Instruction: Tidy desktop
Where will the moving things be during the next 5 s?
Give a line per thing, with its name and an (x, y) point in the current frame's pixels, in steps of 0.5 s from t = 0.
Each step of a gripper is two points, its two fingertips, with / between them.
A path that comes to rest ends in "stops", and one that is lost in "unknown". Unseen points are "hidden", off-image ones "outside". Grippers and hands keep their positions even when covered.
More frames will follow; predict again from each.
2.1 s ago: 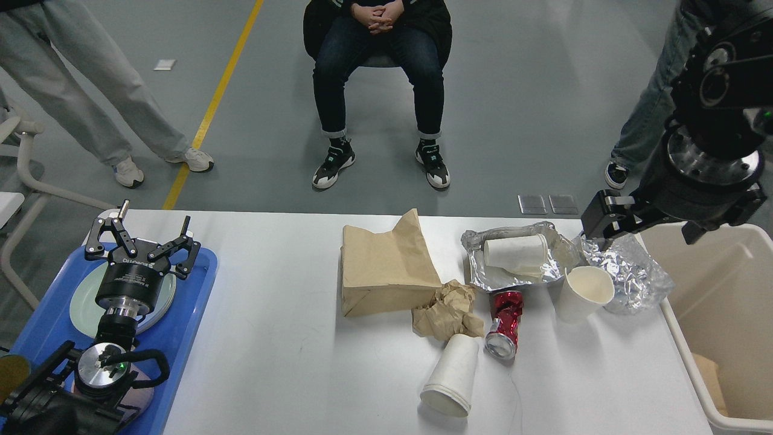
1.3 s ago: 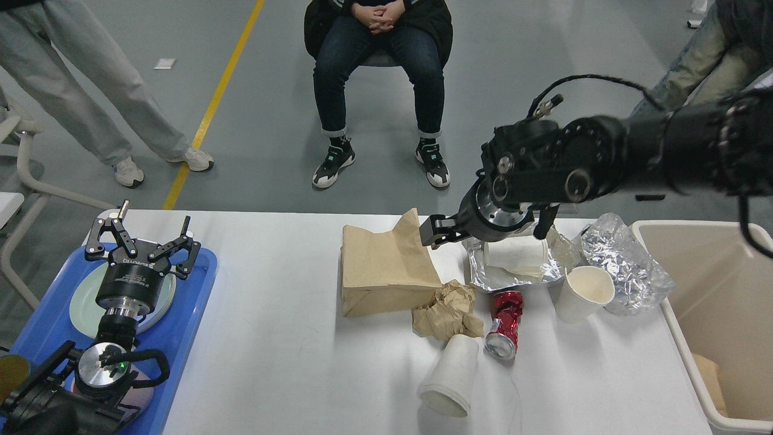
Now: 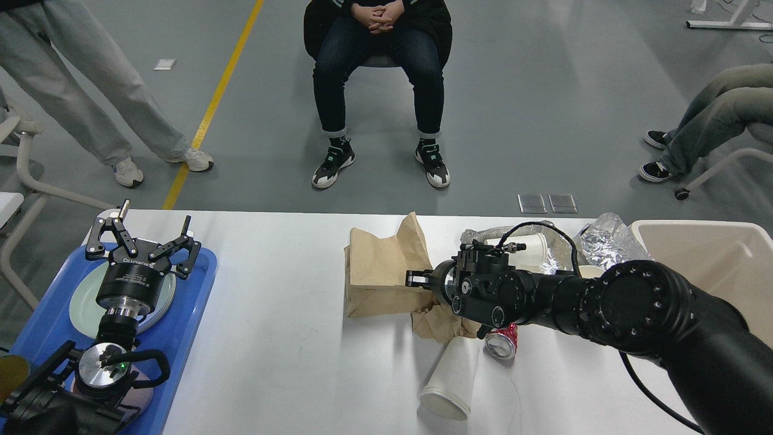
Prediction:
brown paper bag: (390, 268) (398, 262) (391, 245) (427, 232) (571, 234) (701, 257) (749, 315) (743, 353) (736, 372) (734, 384) (732, 382)
robot's right gripper: (427, 275)/(427, 275) (426, 276)/(426, 276) (414, 255)/(414, 255) (458, 208)/(458, 208) (603, 212)/(603, 212) (747, 232)/(747, 232) outside outside (743, 360)/outside (732, 353)/outside (738, 328)/outside

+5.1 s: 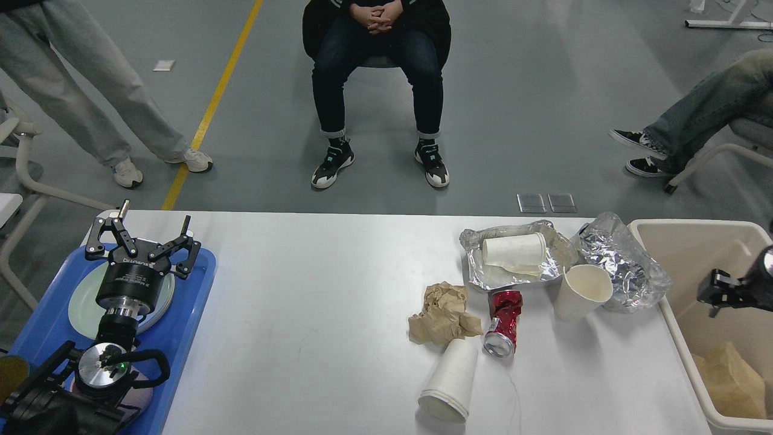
white paper cup: (583, 294) (583, 294) (583, 294) (583, 294) (582, 294) (581, 294) (604, 283) (662, 270) (756, 297) (751, 340) (745, 367)
robot's right gripper: (709, 311)/outside (629, 249)/(705, 243) (601, 225)/(668, 222) (601, 271)/(657, 277) (596, 289)/(622, 294) (600, 301)/(600, 301) (606, 302)/(606, 302) (670, 269)/(670, 269) outside outside (745, 371)/outside

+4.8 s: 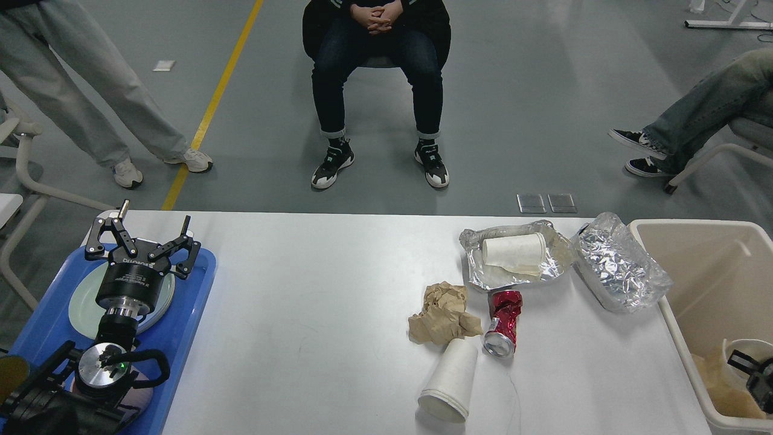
crumpled aluminium foil: (622, 265) (622, 265) (622, 265) (622, 265) (622, 265) (622, 265) (622, 265) (622, 265) (623, 267) (623, 270) (670, 273)
robot's right gripper: (771, 375)/(771, 375) (745, 364)/outside (749, 339)/outside (670, 272)/(741, 269) (613, 247)/(683, 232) (603, 242)/(659, 234) (607, 281)/(653, 271) (585, 284)/(625, 274) (598, 286)/(599, 286) (599, 298)/(599, 298) (632, 284)/(632, 284)

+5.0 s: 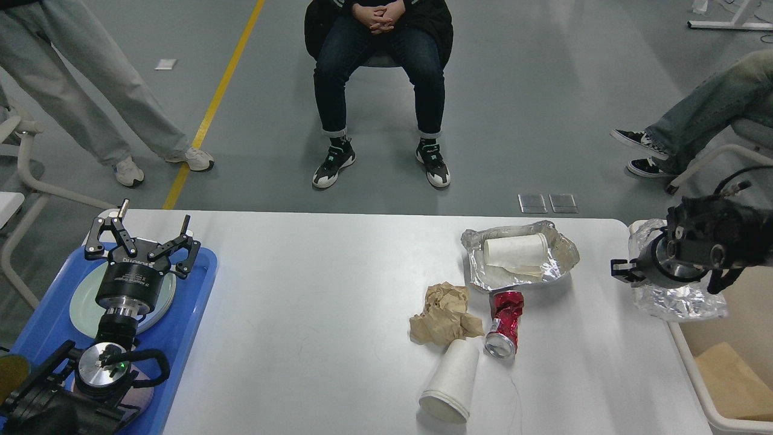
crumpled aluminium foil: (674, 273) (723, 253) (758, 248) hidden hidden (756, 349) (714, 368) (708, 371) stops
robot's right gripper: (635, 283)/(635, 283) (679, 253)/(679, 253) (758, 245)/(758, 245) outside (759, 343)/(759, 343) (715, 332)/(771, 356) (716, 318)/(772, 342) (691, 279)/(757, 287) (610, 261)/(685, 254) (575, 245)/(648, 237) (534, 229)/(588, 256)

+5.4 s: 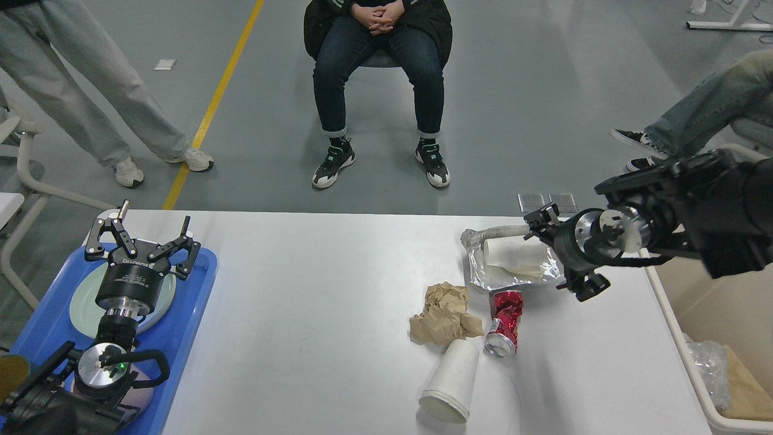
aluminium foil tray: (518, 255) (518, 255) (519, 257) (515, 256) (538, 236) (588, 223) (727, 272) (756, 336) (740, 357) (728, 362) (715, 366)
white paper cup: (515, 251) (515, 251) (517, 253) (512, 253) (535, 229) (581, 216) (727, 264) (754, 325) (735, 346) (717, 352) (700, 358)
crushed red can: (504, 324) (504, 324) (504, 325) (511, 338) stops
robot's right gripper: (534, 239)/(564, 282) (526, 275)/(547, 309) (531, 292)/(531, 292) (535, 287)/(535, 287) (542, 264)/(542, 264) (615, 249)/(615, 249) outside outside outside (751, 363)/outside (761, 344)/outside

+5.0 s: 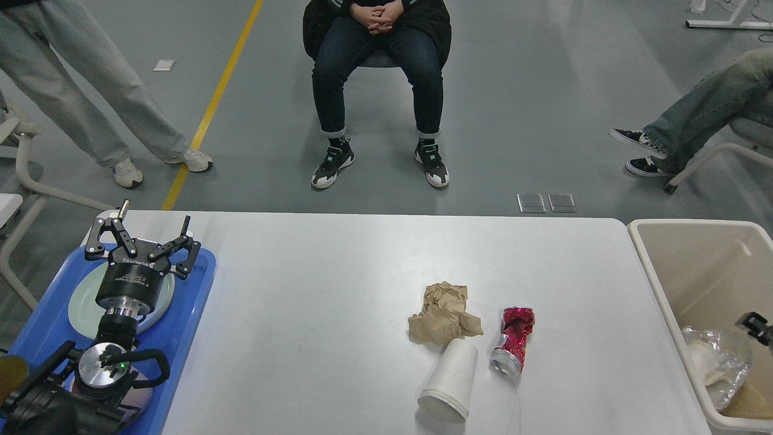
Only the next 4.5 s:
crumpled brown paper: (446, 315) (446, 315) (446, 315) (446, 315) (446, 315) (440, 317) (438, 315) (450, 297) (545, 277) (665, 260)
robot's right gripper: (761, 342)/outside (697, 275)/(768, 273) (592, 253)/(665, 238) (491, 289)/(536, 282) (444, 310)/(484, 307) (445, 310)/(456, 310) (447, 312)/(447, 312) (445, 299)/(445, 299) (554, 257)/(554, 257) (666, 248)/(666, 248)

